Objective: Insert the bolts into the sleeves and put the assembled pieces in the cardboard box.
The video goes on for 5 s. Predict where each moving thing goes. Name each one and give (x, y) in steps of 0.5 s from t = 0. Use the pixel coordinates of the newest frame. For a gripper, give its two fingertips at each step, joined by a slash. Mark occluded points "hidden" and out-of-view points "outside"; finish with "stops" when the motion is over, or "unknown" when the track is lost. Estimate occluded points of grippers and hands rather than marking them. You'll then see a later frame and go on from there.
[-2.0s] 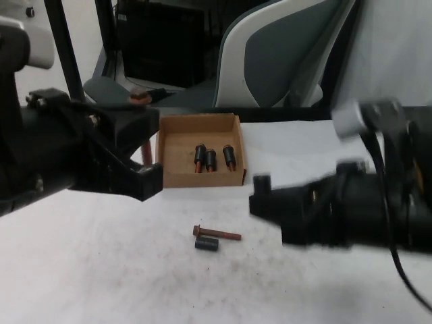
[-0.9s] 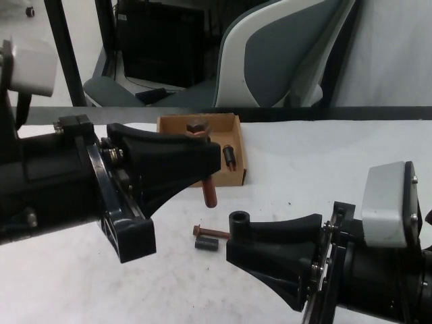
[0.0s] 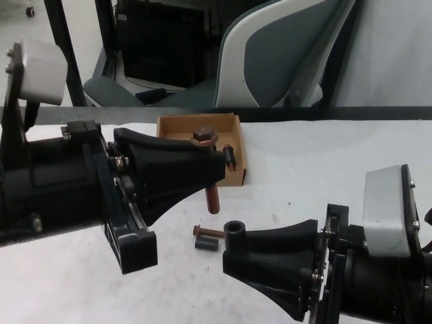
rusty hex bolt: (209, 171) (211, 174) (212, 176) (213, 177) (214, 178) (215, 179) (216, 192) (216, 194) hidden hidden hidden
black cylindrical sleeve: (235, 239) (227, 237) (225, 227) (224, 226) (223, 226) (222, 225) (220, 223) (212, 217) (200, 215) (200, 204) (203, 248)
left gripper: (223, 166)/(214, 155) (226, 169)/(217, 159) (227, 171)/(217, 159) (228, 171)/(218, 160) (229, 172)/(219, 161) (229, 173)/(220, 161) (230, 188)/(221, 177) (222, 188)/(208, 172) (210, 187)/(186, 165) (210, 193)/(185, 172) (198, 182)/(172, 162)
right gripper: (223, 262)/(230, 242) (217, 260)/(223, 240) (214, 250)/(221, 230) (213, 250)/(220, 229) (212, 250)/(219, 229) (211, 250)/(218, 228) (210, 247)/(216, 225) (208, 237)/(216, 214) (204, 227)/(214, 202) (201, 209)/(211, 181) (205, 249)/(214, 225)

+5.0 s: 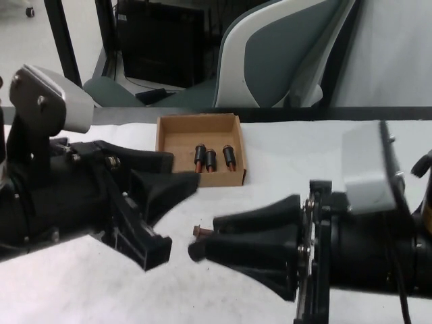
black cylindrical sleeve: (203, 248) (244, 292) hidden hidden hidden hidden hidden hidden (269, 310) stops
left gripper: (198, 182)/(172, 162) (142, 251)/(116, 237) (113, 303)/(101, 290) (81, 318)/(99, 299) outside outside outside outside outside outside outside
right gripper: (205, 249)/(214, 225) (262, 290)/(270, 274) (294, 293)/(295, 277) (289, 297)/(291, 272) (291, 303)/(296, 277) outside outside outside (261, 317)/(277, 302) (270, 312)/(273, 289) (278, 304)/(270, 275)

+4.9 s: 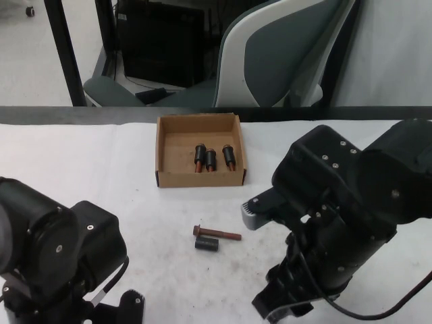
rusty hex bolt: hidden hidden hidden hidden hidden hidden hidden hidden hidden (198, 217) (162, 120)
black cylindrical sleeve: (269, 310) (269, 310) (269, 310) (269, 310) (269, 310) (269, 310) (267, 311) hidden hidden (277, 258) (251, 262)
left gripper: outside outside outside outside outside outside outside outside outside (214, 213)/(206, 203) (175, 115)/(166, 105)
right gripper: (278, 307)/(270, 278) (277, 290)/(269, 261) (276, 289)/(268, 260) (270, 300)/(270, 275) (263, 310)/(272, 291) (261, 317)/(275, 302) (259, 318)/(274, 308) (258, 321)/(272, 316) (265, 305)/(271, 295) (266, 267)/(270, 256) (242, 266)/(248, 249)

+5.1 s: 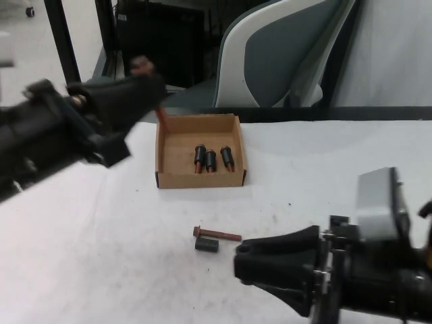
rusty hex bolt: (153, 96) (153, 96) (163, 115) (163, 119) (164, 119) (173, 124) (178, 128) (174, 119) (172, 117) (173, 119) (175, 128)
black cylindrical sleeve: (245, 263) (178, 194) (170, 175) (181, 159) (177, 165) (175, 168) (175, 169) (176, 172) (180, 166) stops
left gripper: (165, 90)/(156, 80) (166, 90)/(157, 80) (175, 109)/(167, 99) (175, 114)/(167, 103) (175, 113)/(166, 103) (185, 119)/(176, 108) (191, 124)/(182, 113) (187, 115)/(178, 104) (185, 113)/(176, 102) (186, 113)/(176, 103) (187, 124)/(178, 113)
right gripper: (236, 268)/(243, 249) (167, 201)/(176, 182) (157, 181)/(167, 163) (168, 166)/(179, 147) (166, 171)/(177, 151) (165, 174)/(174, 155) (164, 176)/(173, 157) (165, 179)/(175, 159) (169, 171)/(179, 152) stops

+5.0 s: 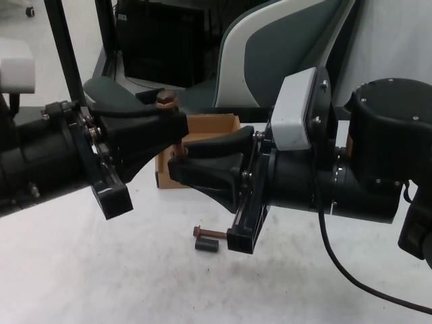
rusty hex bolt: (175, 128) (175, 153) (178, 139) (202, 112) (220, 99) (204, 117) (180, 140) (173, 159) (169, 161) stops
black cylindrical sleeve: (180, 165) (180, 168) (178, 137) (200, 104) (218, 90) (202, 111) (179, 134) (171, 156) (169, 159) stops
left gripper: (187, 124)/(178, 113) (193, 150)/(180, 135) (191, 180)/(170, 163) (176, 250)/(158, 238) (157, 274)/(149, 267) (146, 276)/(140, 270) (146, 276)/(140, 270) (146, 275)/(139, 268) (155, 243)/(151, 236) (162, 251)/(161, 243) (169, 258)/(171, 250)
right gripper: (169, 170)/(179, 151) (171, 175)/(180, 155) (165, 143)/(175, 124) (185, 106)/(194, 91) (207, 90)/(216, 82) (195, 110)/(206, 104) (171, 130)/(184, 126) (168, 140)/(186, 144) (189, 127)/(198, 128) (206, 156)/(213, 153) (224, 185)/(228, 179)

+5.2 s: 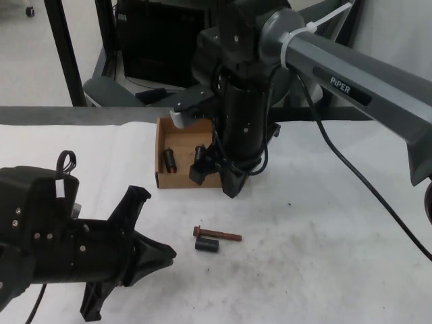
rusty hex bolt: (217, 234) (217, 234) (217, 234) (217, 235) (214, 245) (204, 278) (204, 280) (204, 282) stops
black cylindrical sleeve: (207, 244) (207, 244) (207, 244) (207, 245) (204, 255) (194, 291) hidden hidden hidden hidden hidden
left gripper: (172, 261)/(175, 253) (168, 254)/(172, 242) (166, 251)/(170, 242) (152, 284)/(152, 277) (132, 323)/(130, 317) outside outside outside outside outside outside
right gripper: (231, 197)/(234, 190) (229, 207)/(232, 200) (226, 228)/(230, 222) (221, 238)/(225, 233) (212, 242)/(216, 239) (196, 268)/(201, 264) (204, 243)/(209, 238) (212, 218)/(217, 213) (223, 203)/(227, 198) (243, 187)/(243, 180) (254, 176)/(250, 168)

